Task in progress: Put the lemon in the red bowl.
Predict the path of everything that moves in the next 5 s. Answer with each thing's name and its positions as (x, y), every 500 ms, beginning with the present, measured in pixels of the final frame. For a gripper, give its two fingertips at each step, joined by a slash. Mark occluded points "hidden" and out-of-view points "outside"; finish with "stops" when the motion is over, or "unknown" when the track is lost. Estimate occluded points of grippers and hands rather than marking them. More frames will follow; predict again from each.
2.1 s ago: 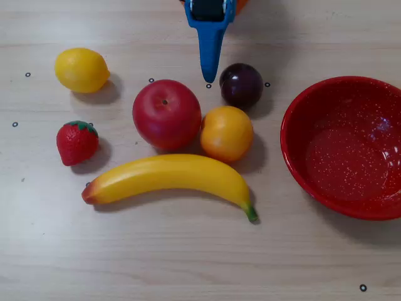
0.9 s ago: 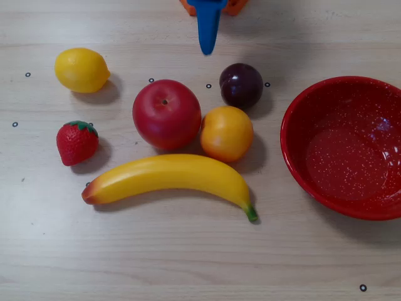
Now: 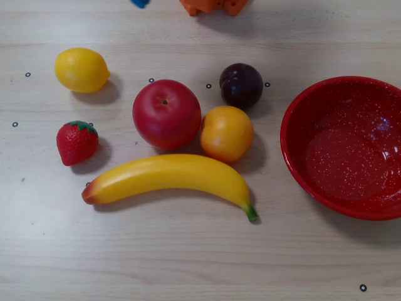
yellow lemon: (81, 70) (81, 70) (81, 70) (81, 70) (81, 70) (81, 70) (81, 70) (81, 71) (82, 69) (83, 66) (86, 60)
blue gripper: (142, 7)/(146, 4) (90, 11)/(95, 6) (77, 41)/(89, 16) (63, 71)/(83, 27) (62, 89)/(82, 36) (66, 98)/(85, 45) (74, 105)/(90, 50) (80, 109)/(93, 54) (84, 108)/(94, 53) (88, 105)/(94, 52) (92, 98)/(94, 47)

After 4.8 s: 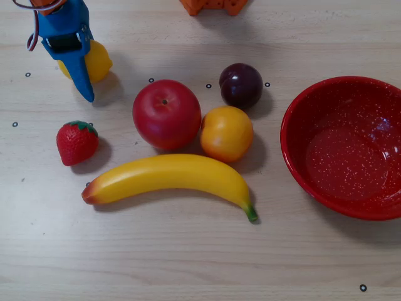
yellow lemon: (85, 61) (88, 58) (90, 60) (86, 29) (166, 27) (281, 41) (346, 94) (350, 147) (338, 156) (326, 154) (334, 135)
blue gripper: (91, 101)/(93, 48) (93, 95)/(95, 45) (92, 89)/(95, 45) (83, 63)/(91, 16) (164, 62)/(165, 12) (297, 71)/(265, 26) (377, 103)/(321, 75) (381, 128)/(334, 114) (338, 110)/(325, 103) (246, 75)/(244, 69) (211, 72)/(211, 67)

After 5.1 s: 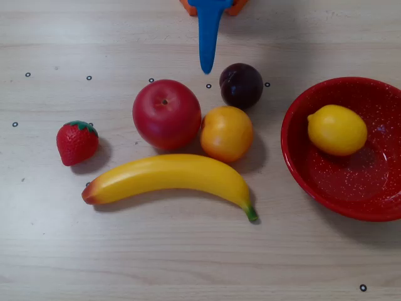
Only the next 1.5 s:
blue gripper: (207, 73)/(207, 68) (209, 87)/(209, 81) (209, 83)/(209, 78) (212, 82)/(212, 77)

